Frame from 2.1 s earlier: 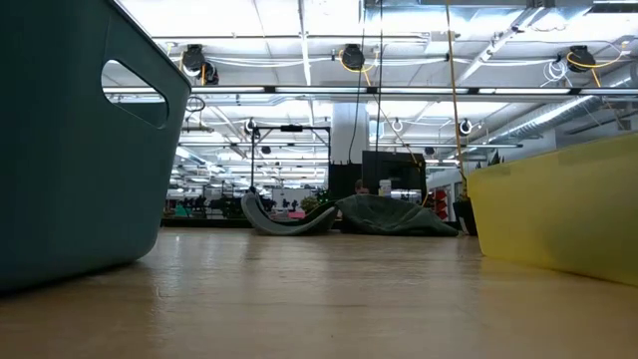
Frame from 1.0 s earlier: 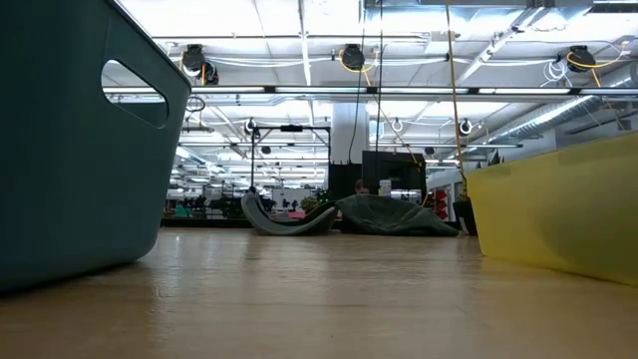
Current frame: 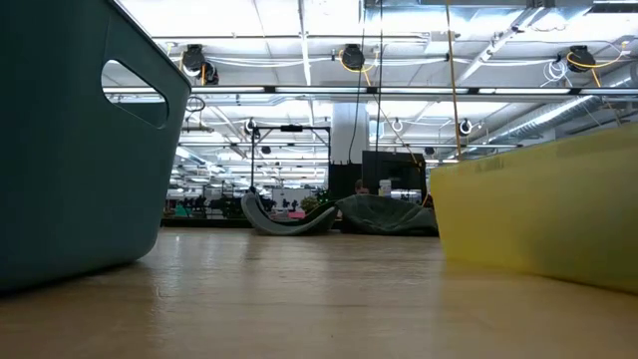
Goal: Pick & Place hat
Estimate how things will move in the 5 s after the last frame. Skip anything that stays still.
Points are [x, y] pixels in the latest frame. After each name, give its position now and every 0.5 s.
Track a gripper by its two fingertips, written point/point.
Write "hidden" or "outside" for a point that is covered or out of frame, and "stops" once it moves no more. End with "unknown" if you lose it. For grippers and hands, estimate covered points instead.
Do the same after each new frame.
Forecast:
right gripper: outside outside outside outside [509, 53]/[507, 114] [467, 58]/[463, 102] [416, 61]/[415, 84] [396, 86]/[401, 99] [390, 112]/[399, 122] [388, 128]/[397, 137] [385, 143]/[395, 151]

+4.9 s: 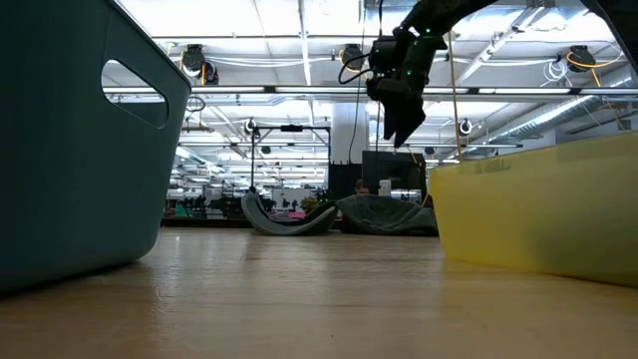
dark gray-green hat: [393, 215] [393, 215] [393, 215] [393, 215] [393, 215] [393, 208] [394, 196] [391, 158] [399, 122] [412, 102] [426, 86]
right gripper: [386, 141]/[396, 149] [384, 153]/[394, 162] [391, 179]/[401, 186] [395, 197]/[404, 202] [393, 205]/[400, 208] [393, 197]/[397, 199] [394, 182]/[398, 185] [390, 140]/[394, 142] [399, 108]/[403, 110] [403, 89]/[407, 92] [405, 73]/[409, 75]

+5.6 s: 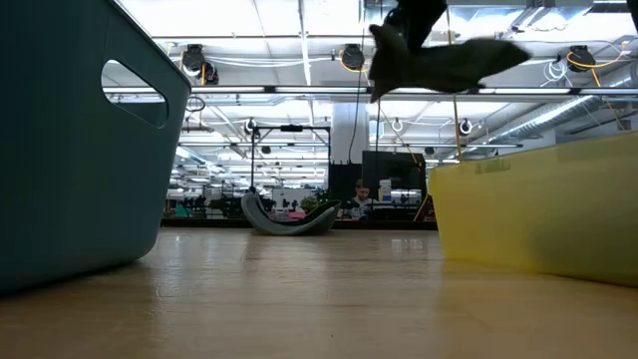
dark gray-green hat: [442, 66] [480, 26] [503, 2] [546, 6] [553, 30] [573, 95] [594, 152] [602, 178] [605, 184] [605, 165] [605, 155]
right gripper: [407, 53]/[412, 56] outside outside outside outside [584, 88]/[592, 90] [589, 125]/[597, 127] [598, 160]/[609, 160] [581, 161]/[618, 153] [542, 120]/[592, 93] outside

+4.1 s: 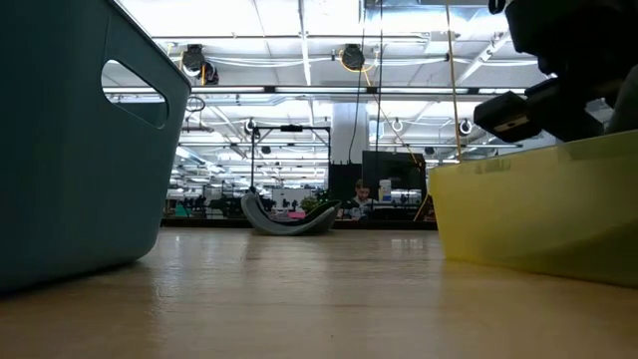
dark gray-green hat: [605, 184] [605, 160] stops
left gripper: outside outside outside outside outside [206, 89]/[237, 72] [212, 144]/[245, 133] [218, 198]/[253, 194] [232, 217]/[272, 213] [242, 219]/[281, 211] [246, 217]/[271, 213]
right gripper: [576, 160]/[620, 150] [533, 111]/[585, 79] outside outside outside outside outside outside outside outside outside

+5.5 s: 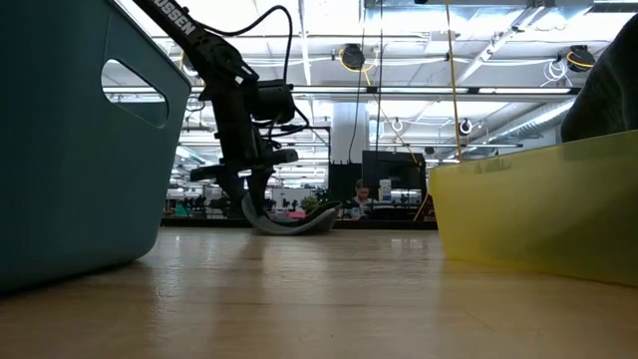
gray hat with curved brim: [290, 217] [300, 216] [316, 176] [338, 74] hidden hidden hidden hidden hidden hidden hidden
left gripper: [249, 214]/[260, 214] [261, 209]/[266, 208] [265, 159]/[270, 157] [291, 77]/[294, 73] outside outside outside outside outside outside outside

